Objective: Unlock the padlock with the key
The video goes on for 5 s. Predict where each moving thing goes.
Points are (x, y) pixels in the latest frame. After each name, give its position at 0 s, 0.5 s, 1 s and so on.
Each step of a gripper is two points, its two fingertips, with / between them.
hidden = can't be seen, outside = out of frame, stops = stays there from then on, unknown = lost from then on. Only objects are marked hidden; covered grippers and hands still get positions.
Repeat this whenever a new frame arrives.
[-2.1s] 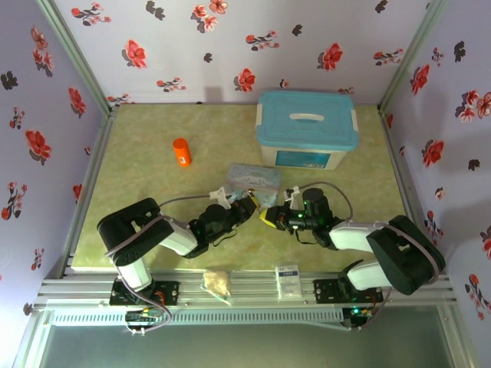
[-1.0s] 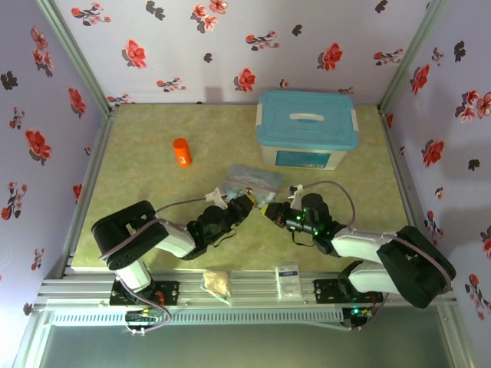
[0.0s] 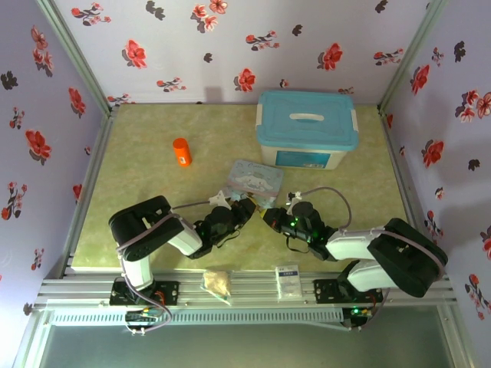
light blue cartoon tin box: (254, 182) (255, 183) (257, 184) (260, 184) (262, 185) (261, 185) (262, 184) (262, 184) (263, 185) (267, 192) (267, 192)
brass padlock: (252, 200) (253, 202) (254, 203) (256, 204) (256, 204) (255, 203) (257, 200) (257, 201) (258, 202) (262, 211) (262, 212)
small metal key: (259, 209) (260, 211) (261, 213) (263, 213) (263, 213) (262, 213) (265, 210) (264, 211) (265, 212) (267, 222) (267, 222)
robot's left gripper: (256, 204)/(257, 202) (256, 206)/(257, 205) (259, 209)/(260, 208) (261, 208)/(262, 207) (258, 206)/(259, 205) (257, 206)/(258, 205) (260, 203)/(261, 202) (261, 205)/(262, 203) (258, 204)/(259, 202) (264, 214)/(266, 213) (265, 215)/(266, 214)
robot's right gripper: (262, 213)/(262, 213) (262, 216)/(262, 216) (266, 219)/(266, 219) (267, 219)/(267, 219) (264, 214)/(264, 214) (261, 212)/(261, 212) (265, 209)/(265, 210) (266, 211)/(266, 211) (263, 208)/(264, 211) (280, 211)/(287, 212) (268, 228)/(277, 223)

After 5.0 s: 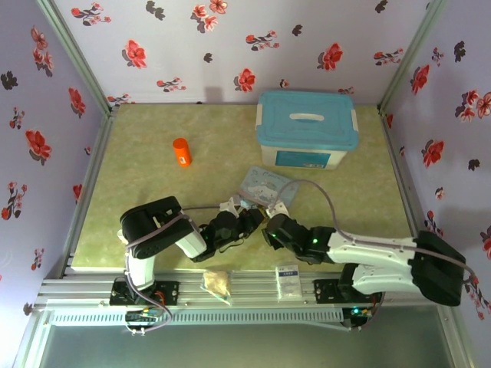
light blue cartoon tin box: (267, 192) (266, 193) (265, 193) (265, 192) (257, 192) (246, 188) (238, 186) (235, 188) (236, 187) (245, 192) (245, 192)
brass padlock: (262, 212) (260, 212) (259, 212) (259, 212) (251, 214) (240, 212) (232, 213) (229, 215) (235, 215) (235, 219) (234, 220)
small metal key: (267, 222) (265, 223) (264, 223) (265, 223) (257, 225) (244, 223) (234, 223) (232, 225) (239, 225) (239, 230) (239, 230)
robot's left gripper: (265, 215)/(266, 214) (265, 215)/(266, 214) (263, 216)/(264, 214) (261, 216)/(262, 215) (253, 217)/(254, 216) (242, 215)/(244, 214) (237, 216)/(240, 215) (231, 216)/(236, 217) (232, 217)/(238, 218) (230, 217)/(237, 220) (235, 220)/(243, 223)
robot's right gripper: (267, 228)/(277, 223) (263, 227)/(271, 221) (265, 224)/(267, 222) (260, 227)/(264, 225) (272, 213)/(282, 211) (260, 205)/(272, 204) (261, 202)/(273, 202) (270, 211)/(282, 211) (273, 214)/(285, 214) (280, 216)/(292, 216) (281, 214)/(293, 215)

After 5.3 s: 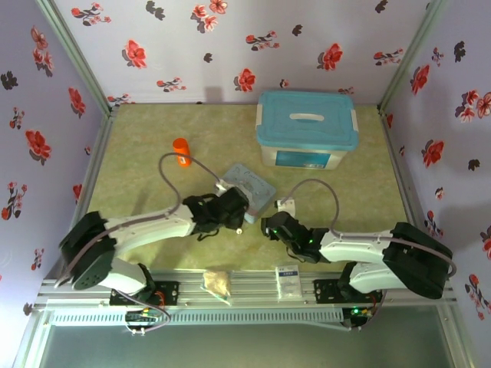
light blue cartoon tin box: (245, 192) (243, 191) (245, 189) (248, 186) (251, 184) (252, 184) (253, 183) (254, 183) (256, 184) stops
brass padlock: (234, 221) (232, 220) (234, 218) (237, 216) (240, 214) (243, 214) (245, 214) (247, 213) (250, 212) (252, 209) (257, 207)
small metal key: (239, 231) (238, 230) (238, 228) (237, 226) (237, 225) (240, 224) (242, 224) (244, 223) (242, 220) (244, 215) (249, 212)
robot's left gripper: (222, 210)/(238, 214) (207, 172)/(224, 172) (219, 172)/(233, 173) (216, 177)/(230, 178) (210, 188)/(221, 189) (211, 188)/(223, 188) (210, 186)/(221, 186) (220, 170)/(234, 171) (225, 172)/(237, 174) stops
robot's right gripper: (266, 218)/(278, 217) (239, 223)/(252, 220) (262, 205)/(275, 206) (266, 210)/(280, 211) (241, 216)/(253, 217) (235, 216)/(245, 216) (240, 217)/(244, 217) (249, 218)/(250, 219) (249, 215)/(249, 215) (252, 210)/(252, 211) (254, 205)/(254, 206)

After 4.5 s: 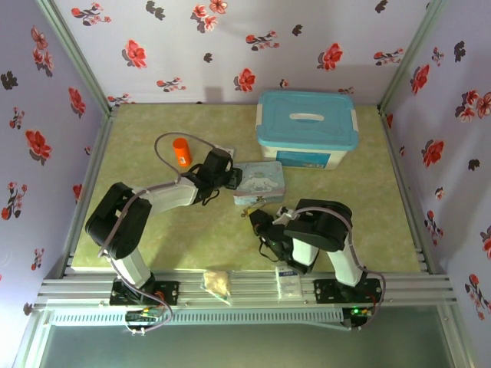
brass padlock: (252, 209) (257, 207) (261, 204) (269, 205) (267, 203) (268, 202) (270, 203) (272, 206) (273, 208) (270, 211) (260, 212)
small metal key: (244, 215) (249, 212) (253, 208) (260, 209) (258, 207) (259, 206) (261, 207) (262, 209) (263, 212) (262, 216) (252, 216)
robot's left gripper: (229, 172)/(238, 174) (228, 171)/(237, 173) (230, 172)/(238, 173) (231, 171)/(239, 173) (223, 178)/(239, 180) (233, 183)/(244, 185) (234, 181)/(243, 183) (233, 180)/(242, 182) (230, 180)/(241, 181) (222, 178)/(240, 180) (210, 183)/(229, 184)
robot's right gripper: (251, 210)/(252, 211) (254, 205)/(254, 206) (264, 204)/(264, 205) (270, 206)/(270, 206) (268, 204)/(268, 204) (268, 203)/(268, 204) (271, 204)/(271, 205) (280, 208)/(280, 209) (284, 203)/(285, 207) (276, 198)/(289, 206) (266, 207)/(282, 212)

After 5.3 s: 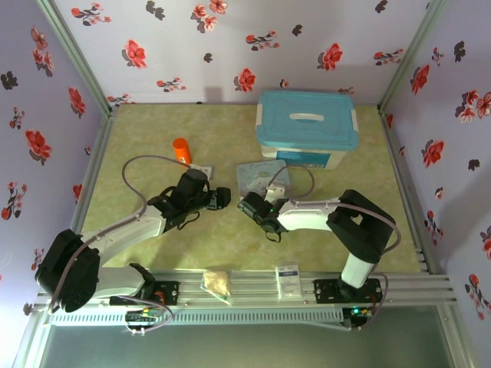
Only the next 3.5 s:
brass padlock: (250, 209) (275, 215) (292, 219) (297, 221) (303, 223) (306, 224) stops
small metal key: (242, 214) (268, 221) (287, 226) (295, 229) (302, 233) (306, 234) stops
robot's left gripper: (209, 191)/(227, 192) (209, 192)/(227, 194) (209, 193)/(227, 194) (210, 192)/(228, 193) (211, 192)/(229, 193) (195, 184)/(216, 185) (135, 175)/(164, 172) (124, 180)/(151, 174)
robot's right gripper: (262, 207)/(277, 211) (283, 219)/(297, 222) (285, 212)/(303, 214) (283, 213)/(293, 213) (298, 220)/(306, 220) (299, 208)/(322, 208) (351, 178)/(378, 190) (336, 170)/(362, 177)

